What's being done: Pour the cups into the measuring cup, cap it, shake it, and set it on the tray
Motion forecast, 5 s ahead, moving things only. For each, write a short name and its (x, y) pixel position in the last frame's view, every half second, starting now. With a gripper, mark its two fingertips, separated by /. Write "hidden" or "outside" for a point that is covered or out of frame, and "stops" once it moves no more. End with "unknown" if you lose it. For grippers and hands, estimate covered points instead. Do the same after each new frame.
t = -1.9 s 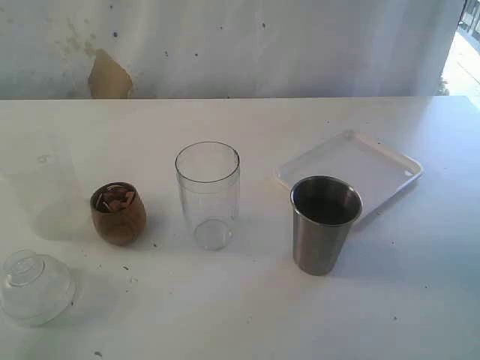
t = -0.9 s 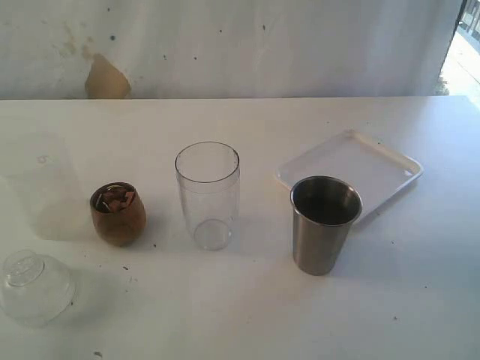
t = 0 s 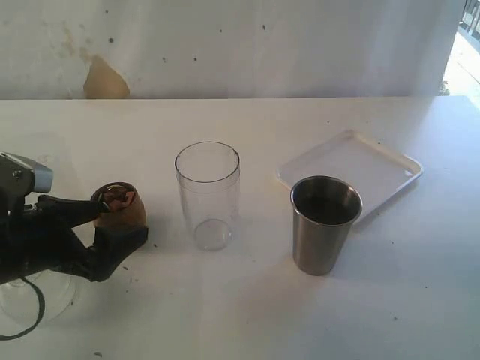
wooden cup: (119, 214) (121, 211) (129, 207) (137, 202) (141, 200) (142, 200) (142, 200) (143, 197) (142, 190) (150, 161) (165, 119)
small brown pieces: (115, 200) (118, 198) (126, 194) (135, 189) (139, 189) (139, 189) (140, 189) (141, 186) (140, 179) (149, 150) (164, 108)
robot's left gripper: (103, 210)/(144, 234) (97, 212)/(140, 233) (106, 212)/(148, 233) (118, 197)/(158, 217) (133, 189)/(170, 211) (134, 187)/(171, 212) (140, 185)/(176, 210) (142, 183)/(178, 207) (146, 181)/(176, 201) (140, 130)/(173, 148) (163, 55)/(199, 73)

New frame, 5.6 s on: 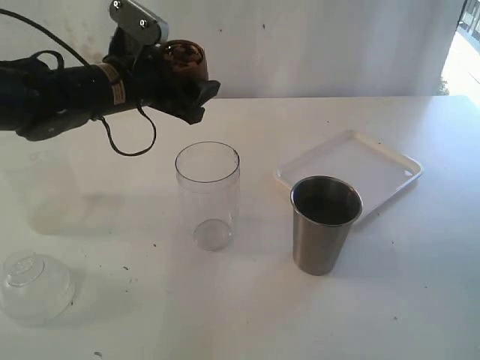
wooden cup: (182, 69) (184, 80) (183, 74) (178, 74) (167, 82) (179, 89) (189, 96) (193, 102) (198, 108) (200, 109) (202, 110)
small brown pieces: (182, 58) (185, 71) (186, 66) (180, 68) (169, 78) (182, 87) (192, 96) (195, 105) (199, 113) (201, 117) (202, 119)
robot's left gripper: (185, 60)/(219, 86) (187, 71)/(219, 102) (186, 59)/(216, 95) (189, 54)/(216, 94) (176, 60)/(196, 107) (193, 62)/(210, 112) (201, 70)/(213, 122) (210, 75)/(212, 130) (217, 80)/(211, 133) (227, 77)/(217, 130) (231, 79)/(217, 127)

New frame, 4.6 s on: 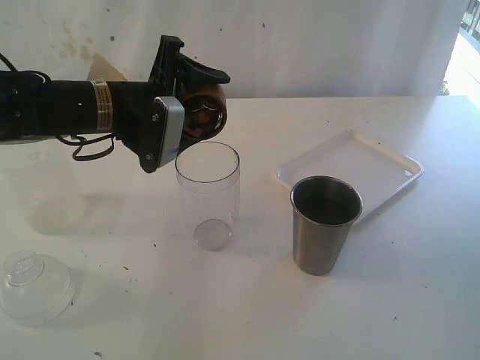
wooden cup: (201, 110) (202, 110) (196, 111) (195, 110) (194, 108) (199, 115) (201, 109) (200, 109) (202, 107) (207, 107) (211, 106)
small brown pieces: (202, 118) (202, 119) (197, 123) (195, 124) (196, 122) (199, 129) (202, 136) (209, 192) (212, 226) stops
gold coin: hidden (218, 198) (211, 229) (211, 229) (211, 229) (212, 228) (214, 227) hidden hidden hidden hidden
robot's left gripper: (229, 78)/(217, 129) (232, 79)/(217, 126) (227, 86)/(206, 125) (225, 89)/(202, 124) (224, 82)/(202, 119) (229, 87)/(211, 127) (230, 87)/(210, 122) (231, 87)/(210, 120) (237, 83)/(217, 116) (244, 95)/(221, 116) (249, 100)/(224, 115)

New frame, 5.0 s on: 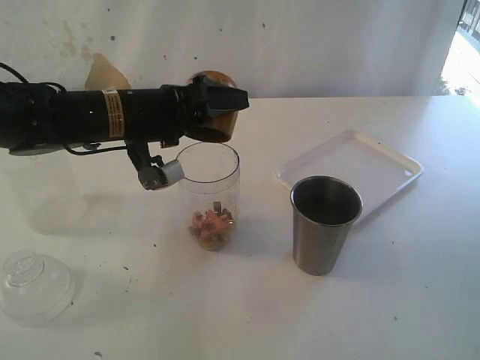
wooden cup: (211, 106) (201, 68) (182, 21) (181, 24) (177, 42) (114, 51) hidden hidden hidden hidden (38, 177)
translucent plastic container: (40, 183) (40, 183) (40, 183) (40, 183) (40, 183) (40, 183) (40, 183) (40, 183) (42, 183) (58, 180) (97, 180)
robot's left gripper: (249, 100)/(224, 115) (228, 40)/(230, 96) outside/(227, 24) outside/(222, 49) outside/(221, 44) (108, 43)/(152, 52) outside/(9, 21) outside outside outside/(30, 181) (63, 154)/(95, 169)

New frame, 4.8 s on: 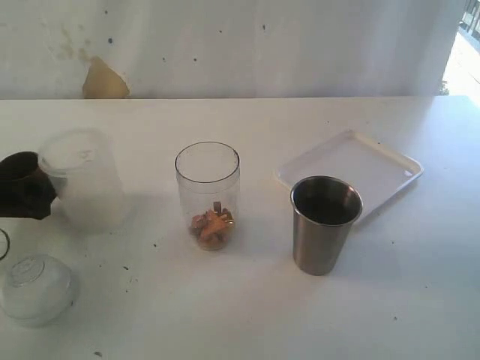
wooden cup: (23, 182) (60, 169) (45, 171) (49, 175) stops
translucent plastic container: (84, 179) (116, 180) stops
robot's left gripper: (34, 164)/(68, 176) (68, 155)/(101, 166) (46, 161)/(83, 165) (31, 132)/(79, 138) outside/(22, 77) outside outside outside outside outside outside

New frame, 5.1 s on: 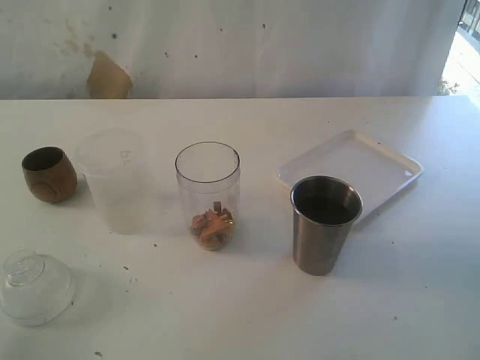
robot's right gripper: outside outside outside outside outside (391, 240)/(457, 213) (354, 262)/(423, 218) (322, 280)/(379, 236) (296, 252)/(343, 217) (289, 238)/(334, 207) (288, 234)/(333, 204)

